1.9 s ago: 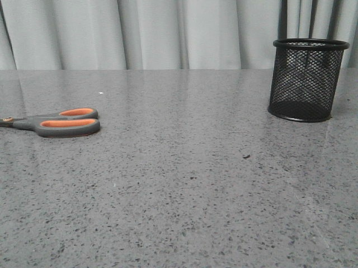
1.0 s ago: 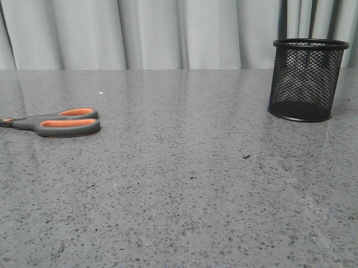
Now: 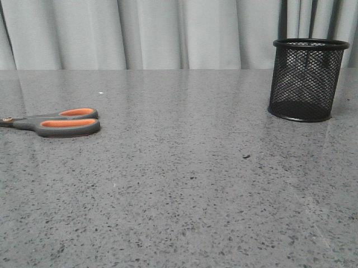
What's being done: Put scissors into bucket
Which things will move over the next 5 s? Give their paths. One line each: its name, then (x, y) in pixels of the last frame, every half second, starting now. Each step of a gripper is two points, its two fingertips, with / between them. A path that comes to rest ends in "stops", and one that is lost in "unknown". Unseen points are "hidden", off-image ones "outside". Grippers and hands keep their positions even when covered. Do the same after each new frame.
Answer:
grey and orange scissors: (48, 123) (48, 123) (48, 123) (48, 123) (48, 123) (48, 123) (48, 123) (52, 122) (64, 94) (92, 0) hidden
robot's left gripper: outside outside outside outside outside outside (18, 110)/(5, 122) (16, 119)/(3, 129) (29, 94)/(24, 97) outside outside

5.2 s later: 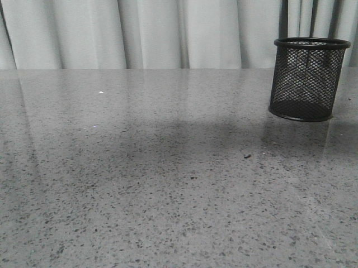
grey and orange scissors: hidden hidden hidden hidden (338, 26) (334, 33) (330, 42) (327, 49) stops

